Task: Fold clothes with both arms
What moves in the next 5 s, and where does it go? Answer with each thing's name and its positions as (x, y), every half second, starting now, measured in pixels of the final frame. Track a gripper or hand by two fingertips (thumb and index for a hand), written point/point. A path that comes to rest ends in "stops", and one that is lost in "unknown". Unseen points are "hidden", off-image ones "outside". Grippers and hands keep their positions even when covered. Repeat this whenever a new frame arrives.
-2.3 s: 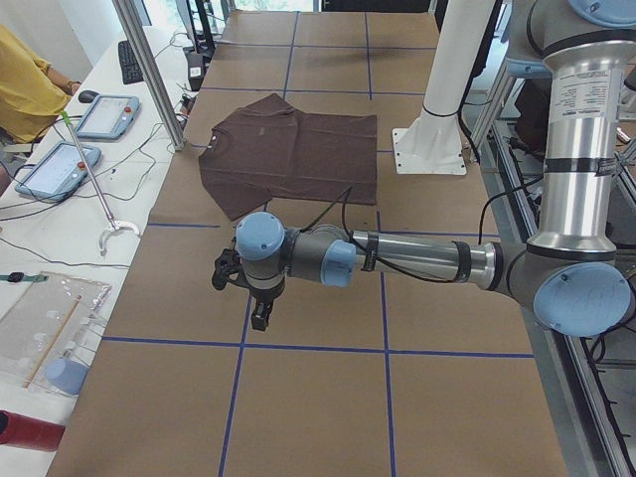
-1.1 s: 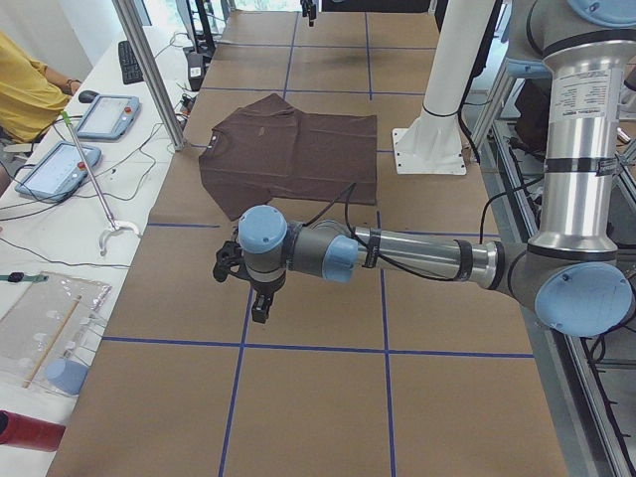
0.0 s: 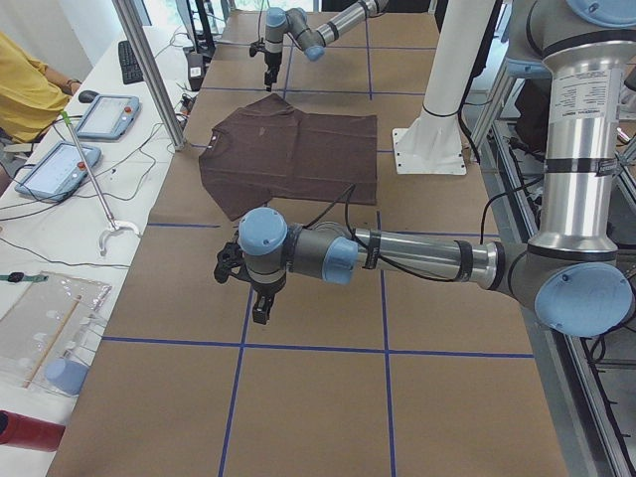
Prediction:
robot's left gripper: (265, 316)/(276, 283) (265, 316)/(276, 282) (265, 314)/(276, 281) (265, 314)/(276, 281) (265, 314)/(276, 281) (264, 313)/(276, 280) (263, 307)/(275, 274) (264, 293)/(277, 260) (261, 293)/(275, 261) (256, 285)/(271, 253) (247, 253)/(260, 224)
robot's right gripper: (269, 91)/(274, 82) (270, 96)/(275, 89) (272, 97)/(276, 92) (273, 97)/(275, 93) (273, 96)/(273, 95) (262, 103)/(262, 103) (258, 118)/(259, 117) (244, 109)/(249, 103) (209, 59)/(215, 56) (204, 43)/(211, 44) (212, 45)/(220, 46)

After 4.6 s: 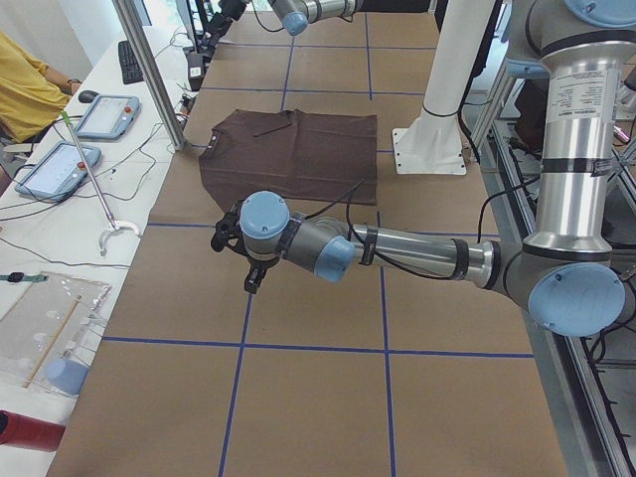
robot's left gripper: (255, 283)/(270, 252) (246, 246)/(259, 217) (230, 212)/(242, 187) (224, 212)/(231, 190) (227, 218)/(232, 201) (233, 221)/(236, 207) (233, 222)/(236, 209) (233, 220)/(235, 212) (232, 209)/(233, 209) (244, 173)/(244, 172) (244, 167)/(244, 167)
robot's right gripper: (203, 43)/(211, 43) (218, 48)/(226, 49) (247, 60)/(252, 60) (257, 65)/(262, 65) (260, 64)/(264, 64) (261, 64)/(265, 64) (261, 57)/(266, 56) stops

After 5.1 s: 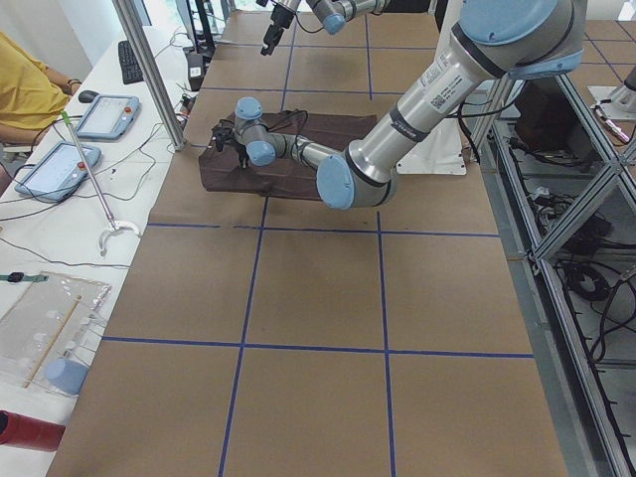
bystander's hand: (75, 83)/(79, 88) (56, 82)/(64, 88) (43, 82)/(55, 89) (50, 85)/(60, 92) (56, 87)/(66, 95) (56, 96)/(65, 103) (56, 104)/(64, 110) outside outside outside outside
robot's left gripper: (243, 167)/(243, 167) (247, 163)/(247, 158) (280, 157)/(280, 140) (292, 159)/(291, 142) (291, 163)/(291, 146) (292, 164)/(291, 146) (292, 166)/(291, 147) (292, 167)/(291, 147) (293, 164)/(292, 142) (327, 179)/(323, 156) (359, 197)/(352, 177)
robot's right gripper: (263, 54)/(268, 54) (268, 55)/(273, 55) (312, 81)/(320, 79) (352, 107)/(362, 101) (371, 115)/(381, 108) (373, 118)/(381, 112) (370, 118)/(378, 112) (372, 117)/(374, 116) (371, 117)/(371, 117) (366, 112)/(366, 112) (364, 111)/(364, 111)

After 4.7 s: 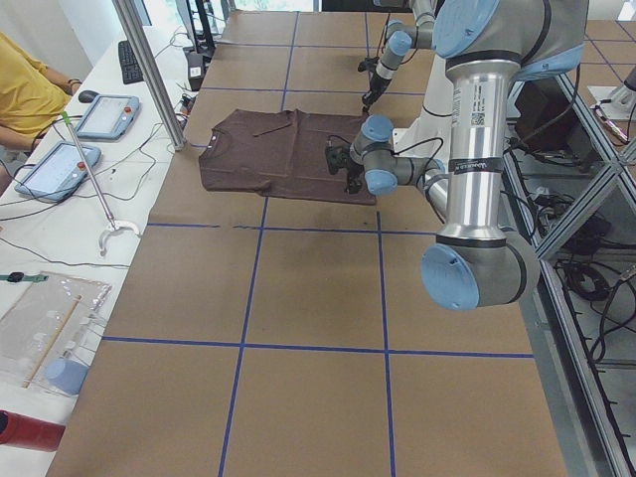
robot's left gripper: (344, 189)/(339, 167) (363, 200)/(356, 181) (370, 204)/(364, 188) (371, 204)/(366, 191) (371, 204)/(368, 194) (371, 205)/(368, 196) (371, 202)/(370, 202) (380, 185)/(380, 184) (394, 156)/(394, 156) (380, 150)/(380, 150) (314, 164)/(314, 163)
robot's right gripper: (364, 111)/(365, 111) (364, 111)/(364, 111) (364, 109)/(364, 109) (364, 108)/(364, 108) (364, 108)/(364, 108) (364, 108)/(364, 108) (364, 108)/(364, 108) (368, 103)/(368, 103) (378, 94)/(378, 93) (356, 86)/(356, 86) (312, 91)/(312, 91)

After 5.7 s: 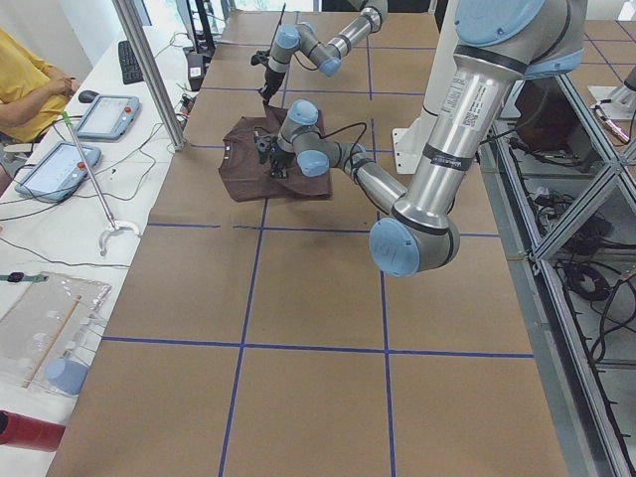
bystander's hand: (68, 80)/(74, 87) (70, 76)/(78, 83) (73, 72)/(82, 79) (70, 77)/(78, 85) (67, 82)/(73, 92) (64, 87)/(68, 99) (63, 86)/(68, 98) (64, 83)/(71, 92) (66, 80)/(75, 86) stops
robot's left gripper: (271, 176)/(271, 176) (265, 190)/(265, 189) (258, 196)/(258, 196) (254, 194)/(253, 194) (246, 195)/(246, 194) (243, 196)/(243, 196) (242, 198)/(242, 196) (242, 194)/(241, 189) stops
robot's right gripper: (265, 103)/(265, 103) (257, 106)/(258, 105) (254, 106)/(254, 106) (253, 106)/(253, 106) (250, 104)/(250, 104) (250, 105)/(250, 104) (244, 108)/(249, 105) (257, 108)/(263, 104) (285, 109)/(293, 105) (296, 113)/(303, 109) (299, 116)/(306, 111)

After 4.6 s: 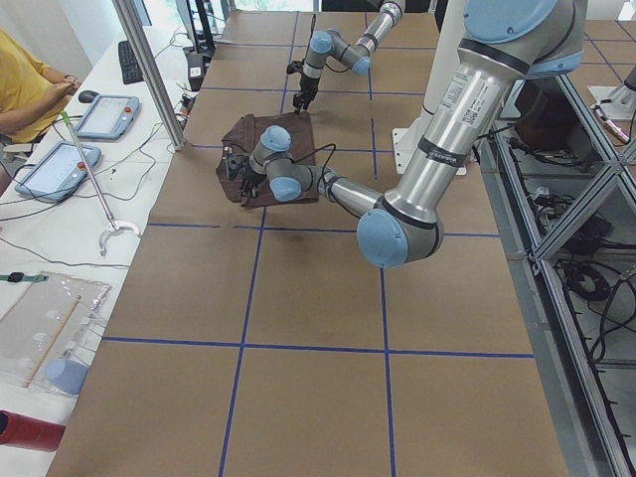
dark brown T-shirt: (268, 159) (268, 159) (268, 159) (287, 151) (318, 140) (355, 132) stops
robot's left gripper: (243, 195)/(242, 189) (243, 194)/(242, 188) (243, 194)/(242, 188) (243, 193)/(242, 187) (243, 189)/(243, 182) (252, 167)/(252, 159) (284, 151)/(282, 135) (324, 156)/(317, 134) (344, 168)/(337, 151) (347, 178)/(341, 165) (348, 180)/(342, 168)
robot's right gripper: (296, 113)/(304, 109) (299, 116)/(307, 112) (304, 115)/(304, 115) (312, 106)/(312, 106) (375, 89)/(376, 89) (404, 95)/(407, 89) (371, 89)/(380, 79) (339, 80)/(351, 73) (328, 82)/(341, 76) (320, 83)/(333, 77) (317, 84)/(330, 78)

